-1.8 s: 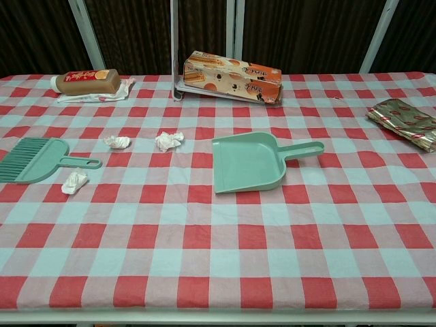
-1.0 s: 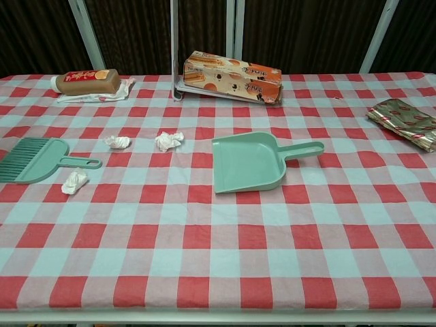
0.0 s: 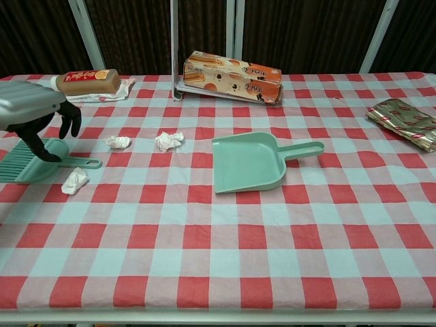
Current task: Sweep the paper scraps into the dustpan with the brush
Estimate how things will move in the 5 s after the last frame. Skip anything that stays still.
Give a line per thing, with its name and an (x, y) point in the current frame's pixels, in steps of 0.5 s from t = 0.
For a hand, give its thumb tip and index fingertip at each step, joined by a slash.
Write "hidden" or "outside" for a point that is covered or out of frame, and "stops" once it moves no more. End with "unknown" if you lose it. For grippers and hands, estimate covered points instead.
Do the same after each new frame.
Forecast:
green hand brush: (40, 161) (40, 161) (39, 161) (33, 151) (15, 121) (14, 124) (12, 128) (13, 127) (15, 126) (22, 125) (57, 123)
green dustpan: (256, 161) (256, 161) (256, 161) (256, 161) (256, 161) (256, 161) (256, 161) (256, 162) (252, 156) (247, 146) (249, 153)
left robot hand: (60, 160)/(75, 136) (69, 166)/(80, 147) (74, 167)/(82, 154) (69, 152)/(74, 140) (49, 117)/(52, 104) (41, 119)/(45, 102) (37, 125)/(42, 109) (38, 124)/(43, 107) (40, 123)/(44, 106) (47, 119)/(50, 103) (82, 110)/(82, 96)
right robot hand: outside outside outside outside outside (364, 154)/(337, 116) (322, 161)/(295, 134) (310, 161)/(291, 141) (300, 155)/(286, 140) (294, 145)/(282, 130) (294, 149)/(282, 136)

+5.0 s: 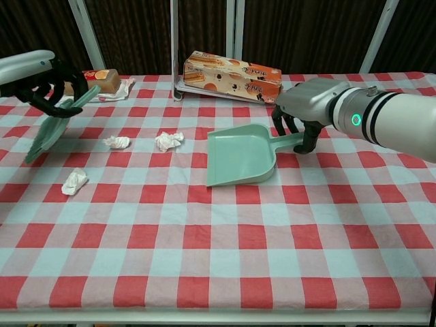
green hand brush: (57, 123) (108, 130) (147, 131) (144, 128) (91, 129) (69, 144) (102, 138) (152, 130) (190, 125) (205, 121) (181, 127)
green dustpan: (249, 153) (234, 154) (223, 154) (217, 156) (220, 161) (220, 161) (217, 160) (214, 160) (209, 161) stops
small crumpled white paper scrap: (117, 142) (118, 142) (150, 148) (165, 152) (157, 151) (156, 152) (155, 152) (162, 152) (172, 155) (181, 166) (168, 164)
large crumpled white paper scrap: (169, 141) (169, 141) (177, 141) (179, 142) (175, 144) (174, 144) (171, 143) (172, 142) (184, 144) (204, 152) (205, 151)
oblong crumpled white paper scrap: (75, 181) (75, 181) (75, 182) (75, 183) (75, 180) (71, 176) (99, 172) (146, 169) (183, 169) (200, 178) (201, 176)
left robot hand: (82, 110)/(82, 96) (132, 117)/(134, 103) (168, 113)/(171, 99) (164, 105)/(167, 92) (111, 105)/(112, 92) (92, 121)/(90, 108) (124, 114)/(121, 102) (172, 104)/(169, 92) (213, 97)/(209, 84) (225, 87)/(221, 75) (202, 98)/(197, 86)
right robot hand: (294, 149)/(282, 136) (279, 150)/(268, 136) (269, 150)/(257, 136) (263, 152)/(251, 138) (265, 155)/(253, 141) (266, 155)/(253, 141) (262, 154)/(250, 140) (259, 154)/(248, 141) (255, 157)/(245, 143) stops

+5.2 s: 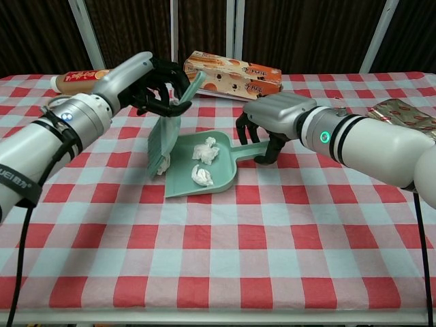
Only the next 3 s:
green hand brush: (170, 129) (202, 132) (205, 119) (155, 93) (98, 141) (105, 162) (108, 164)
green dustpan: (208, 162) (207, 163) (210, 164) (219, 169) stops
small crumpled white paper scrap: (161, 163) (199, 166) (205, 166) (209, 170) stops
large crumpled white paper scrap: (206, 151) (209, 153) (214, 153) (220, 154) stops
oblong crumpled white paper scrap: (202, 176) (201, 183) (209, 181) (219, 185) stops
left robot hand: (191, 104)/(187, 91) (224, 99)/(219, 87) (225, 87)/(220, 76) (176, 65)/(174, 52) (124, 121)/(135, 107) (56, 106)/(72, 70) outside
right robot hand: (255, 159)/(245, 144) (254, 160)/(243, 145) (257, 161)/(245, 145) (274, 168)/(249, 133) (319, 136)/(302, 97) (418, 108)/(412, 41) outside

